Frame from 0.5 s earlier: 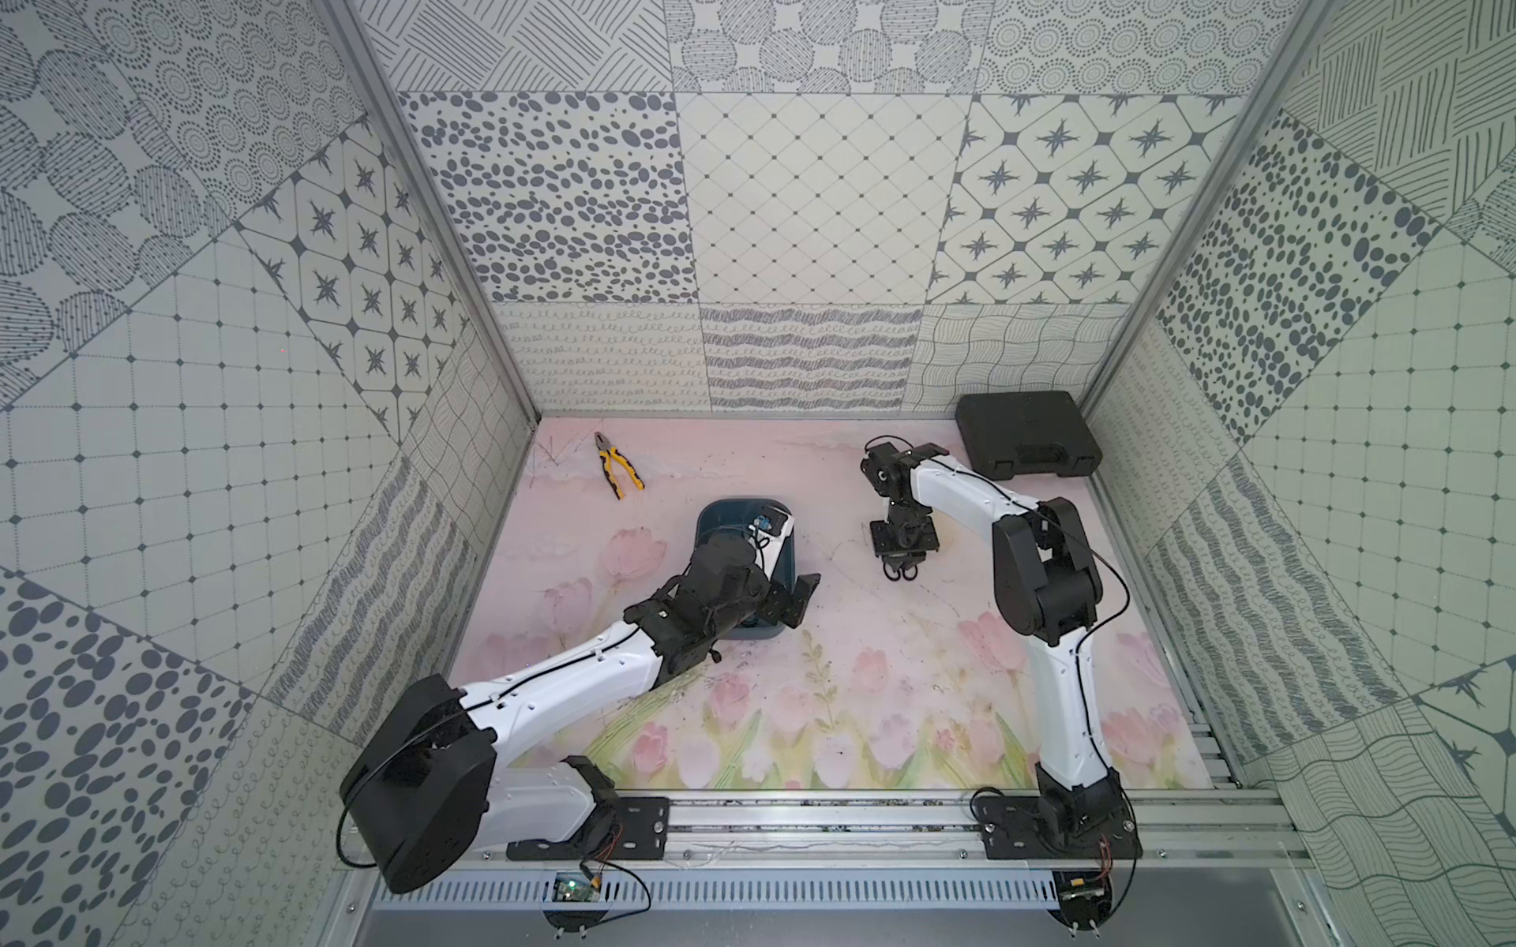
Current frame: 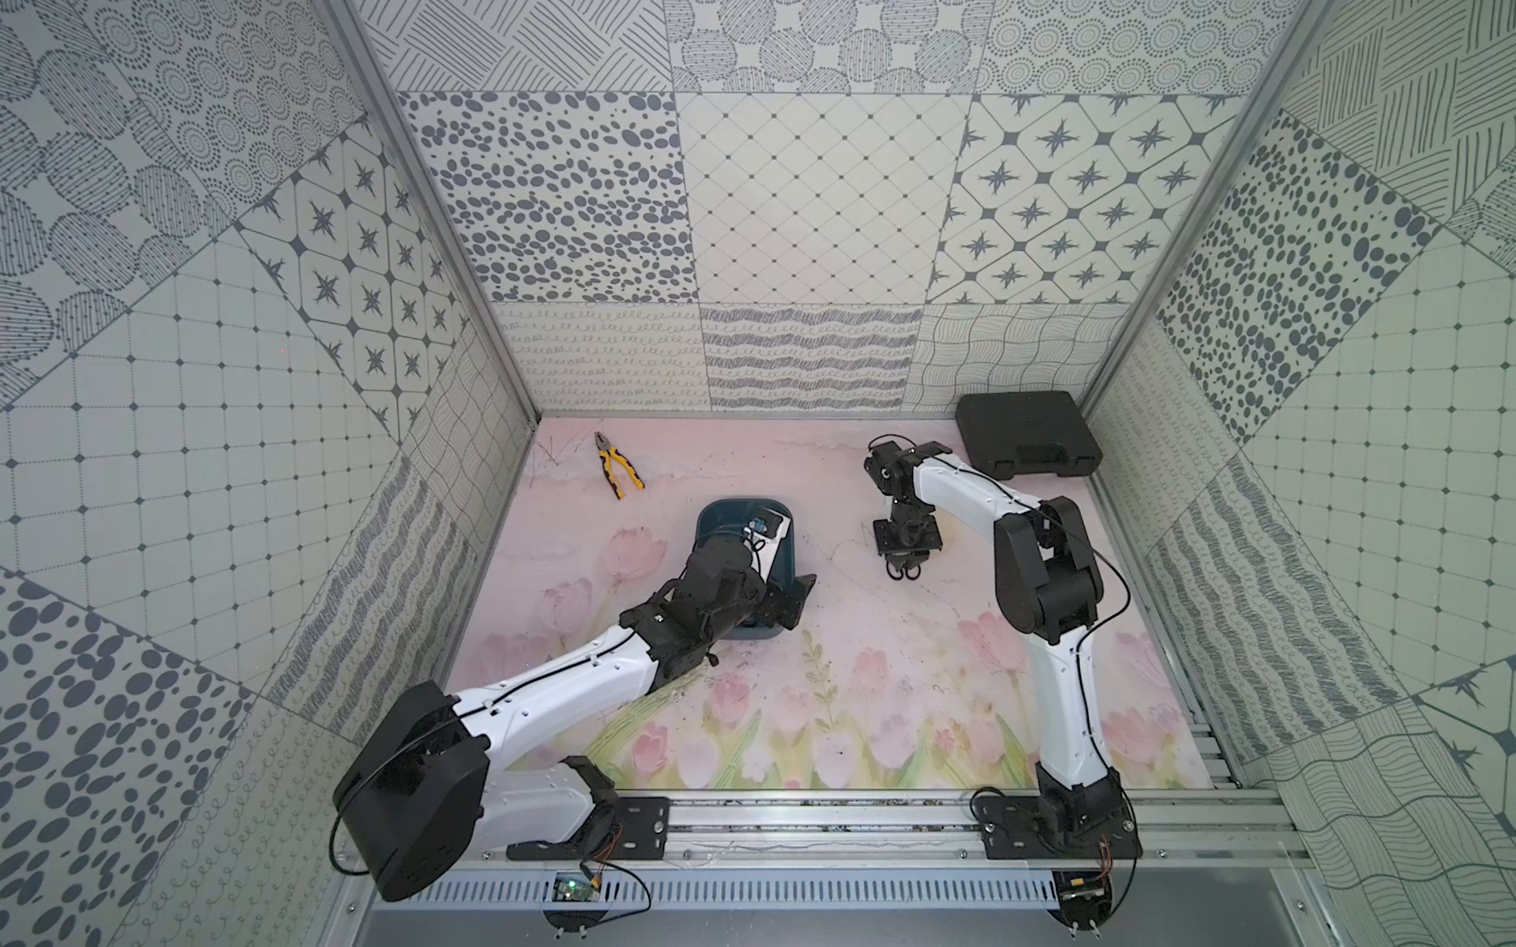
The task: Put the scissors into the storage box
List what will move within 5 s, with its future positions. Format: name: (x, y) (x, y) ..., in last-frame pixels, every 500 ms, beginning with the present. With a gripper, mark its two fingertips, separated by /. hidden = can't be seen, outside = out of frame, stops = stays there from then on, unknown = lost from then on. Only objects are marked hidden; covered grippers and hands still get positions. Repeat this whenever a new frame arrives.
black-handled scissors: (902, 559) (903, 558) (904, 557) (903, 555) (900, 554) (899, 553) (898, 552) (898, 552) (898, 552) (881, 544) (840, 533)
left gripper: (815, 575)/(793, 575) (808, 572)/(785, 573) (800, 568)/(777, 570) (797, 566)/(773, 568) (798, 566)/(775, 568) (785, 568)/(761, 566) (769, 567)/(747, 562) (776, 564)/(755, 561) (777, 566)/(758, 561) (768, 569)/(747, 563) (749, 577)/(725, 568)
right gripper: (895, 561)/(912, 559) (896, 560)/(913, 558) (897, 559)/(914, 557) (897, 559)/(913, 556) (894, 559)/(911, 556) (885, 556)/(903, 554) (898, 549)/(917, 547) (917, 553)/(934, 549) (904, 561)/(918, 554) (885, 554)/(899, 547) (844, 544)/(856, 537)

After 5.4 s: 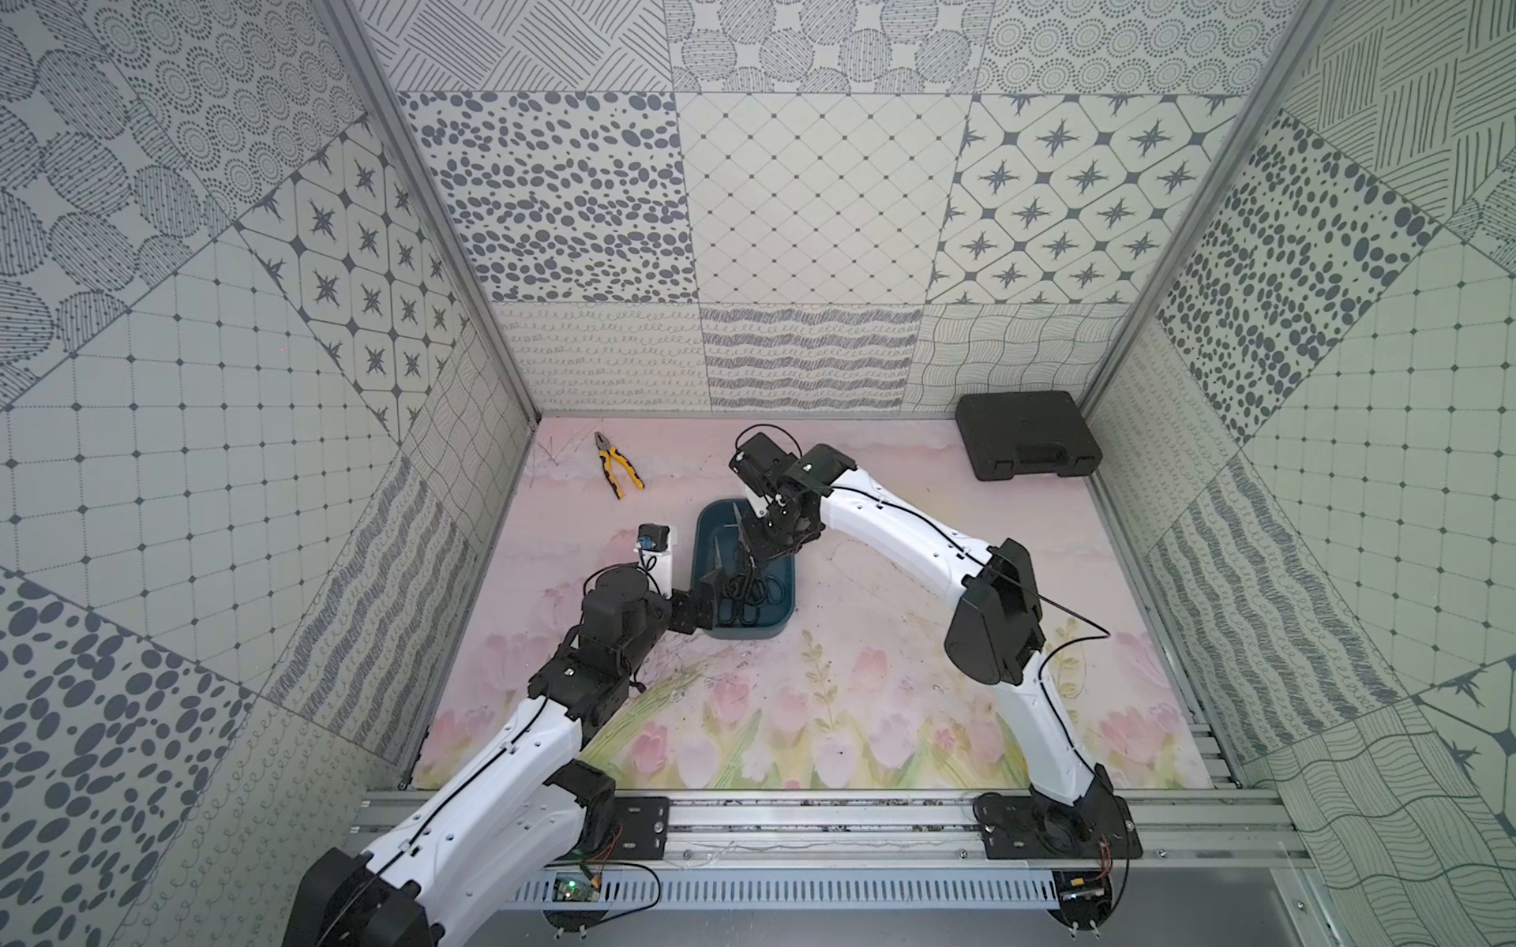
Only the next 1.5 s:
black-handled scissors: (756, 547) (758, 571) stops
left gripper: (718, 587)/(694, 585) (668, 573)/(635, 580) (652, 568)/(619, 573) (663, 549)/(630, 554)
right gripper: (758, 556)/(767, 547) (756, 578)/(767, 571) (934, 537)/(934, 507) (974, 585)/(976, 556)

